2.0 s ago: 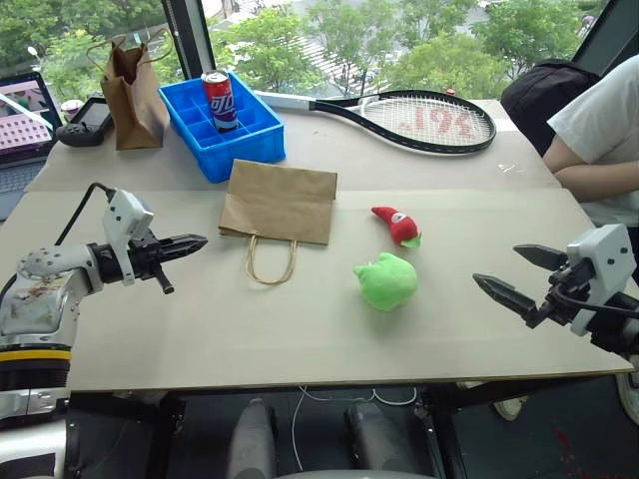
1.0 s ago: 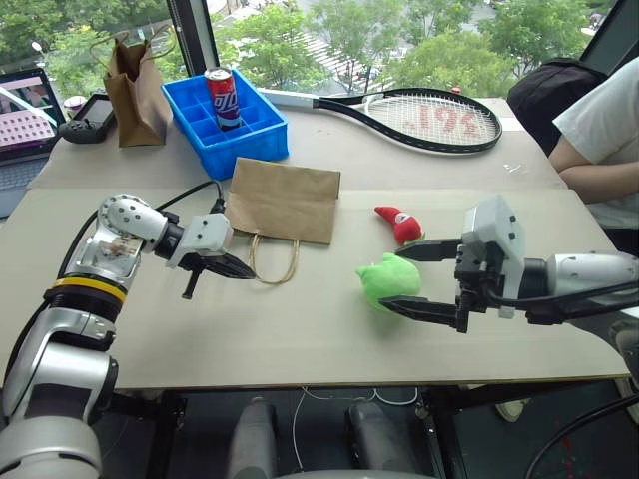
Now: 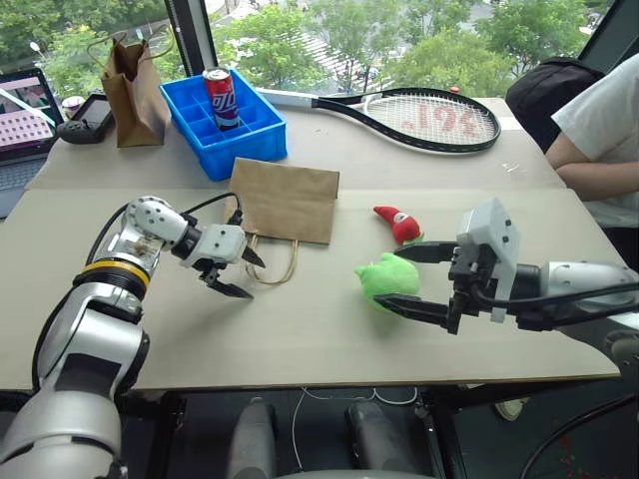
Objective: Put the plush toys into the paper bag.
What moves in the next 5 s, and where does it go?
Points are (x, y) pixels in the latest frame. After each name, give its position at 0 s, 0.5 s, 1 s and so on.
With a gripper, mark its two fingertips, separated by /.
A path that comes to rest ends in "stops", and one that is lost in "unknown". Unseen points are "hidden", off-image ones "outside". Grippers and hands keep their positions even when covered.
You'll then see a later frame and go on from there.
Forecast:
brown paper bag: (282, 202) (286, 200) (300, 215) (319, 230) (313, 231) (288, 239) (288, 232) (286, 220) (286, 222) stops
round green plush toy: (387, 282) (387, 282) (387, 282) (385, 281) (385, 276) (379, 268) stops
left gripper: (254, 297)/(267, 267) (271, 259)/(269, 257) (303, 228)/(301, 225) (336, 238)/(333, 236) (333, 219)/(330, 216) (337, 175)/(334, 173) (302, 115)/(299, 113) (285, 82)/(282, 80) (288, 93)/(285, 91) (298, 127)/(295, 125) (303, 131)/(300, 129)
right gripper: (372, 297)/(392, 252) (372, 295)/(393, 253) (361, 310)/(383, 267) (333, 286)/(338, 282) (323, 259)/(327, 256) (305, 262)/(309, 258) (305, 266)/(309, 262) (305, 265)/(313, 259) (305, 258)/(321, 247) (332, 229)/(367, 208) (371, 283)/(393, 257)

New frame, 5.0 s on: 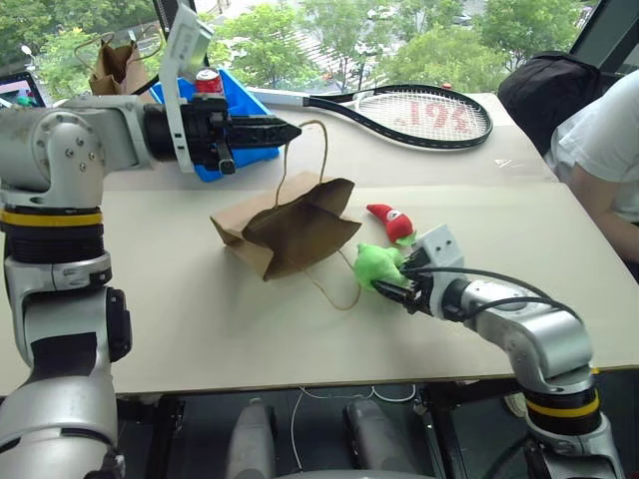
brown paper bag: (286, 226) (285, 211) (286, 210) (298, 220) (310, 230) (313, 227) (318, 237) (318, 237) (318, 237) (318, 237) (318, 232)
round green plush toy: (381, 267) (386, 236) (349, 231) (341, 235) (332, 232) (323, 233) stops
red chili plush toy: (395, 225) (395, 225) hidden hidden hidden (400, 225) (398, 225) (393, 219) (406, 212) (446, 212) (393, 239)
left gripper: (303, 131)/(300, 129) (305, 120)/(302, 118) (319, 131)/(316, 129) (335, 139)/(332, 137) (354, 146)/(351, 144) (350, 145)/(347, 143) (342, 172)/(339, 170) (335, 169)/(332, 167) (340, 167)/(337, 165) (344, 167)/(341, 165) (351, 151)/(348, 149)
right gripper: (371, 283)/(393, 257) (391, 243)/(401, 232) (357, 237)/(366, 225) (349, 240)/(358, 227) (337, 236)/(347, 224) (318, 238)/(337, 214) (408, 227)/(444, 194) (392, 230)/(419, 213) (417, 226)/(424, 222) (458, 209)/(463, 204) (401, 236)/(406, 231)

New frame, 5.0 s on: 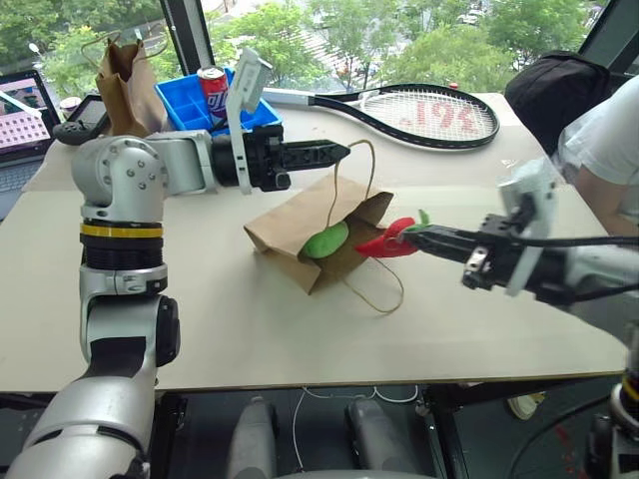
brown paper bag: (318, 232) (315, 226) (317, 218) (322, 210) (326, 191) (316, 192) (319, 222) (318, 222) (317, 222) (319, 221) (332, 220)
round green plush toy: (321, 235) (319, 234) (321, 222) (323, 210) (329, 188) (319, 194) (330, 220) (328, 220) (327, 220) (328, 220) (334, 221)
red chili plush toy: (393, 239) (341, 233) (342, 223) (344, 211) (346, 193) (348, 167) (370, 234) (369, 233) (367, 234) (364, 230) (353, 206)
left gripper: (351, 151)/(348, 149) (346, 129)/(343, 127) (344, 124)/(341, 122) (343, 119)/(340, 117) (342, 112)/(339, 110) (344, 113)/(341, 111) (343, 120)/(340, 118) (342, 121)/(339, 119) (342, 122)/(339, 120) (337, 119)/(334, 117) (310, 107)/(307, 104)
right gripper: (401, 236)/(406, 231) (333, 221)/(339, 217) (327, 225)/(333, 220) (326, 228)/(333, 223) (333, 229)/(339, 223) (332, 223)/(343, 198) (355, 196)/(382, 165) (377, 221)/(397, 200) (374, 258)/(386, 246) (376, 263)/(380, 260) (381, 200)/(385, 196)

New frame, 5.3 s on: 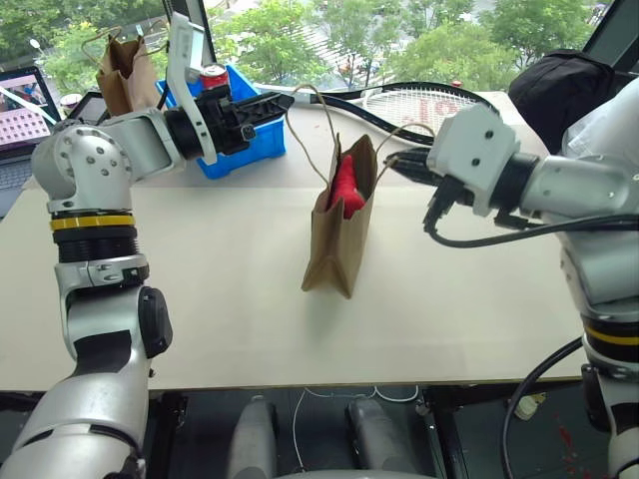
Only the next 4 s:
brown paper bag: (340, 219) (340, 212) (335, 213) (334, 214) (332, 214) (326, 214) (322, 212) (325, 232) (329, 250)
round green plush toy: (337, 222) (345, 210) (341, 209) (340, 209) (338, 208) hidden hidden hidden hidden
left gripper: (295, 100)/(292, 97) (285, 130)/(282, 126) (287, 130)/(281, 125) (290, 186)/(278, 167) (304, 233)/(287, 204) (326, 239)/(302, 213) (305, 214)/(295, 207) (293, 223)/(286, 219) (284, 237)/(276, 230)
right gripper: (384, 163)/(387, 158) (393, 183)/(400, 176) (382, 173)/(394, 155) (387, 206)/(399, 190) (372, 224)/(378, 218) (337, 223)/(341, 220) (333, 232)/(337, 229) (390, 246)/(394, 243) (445, 257)/(449, 254)

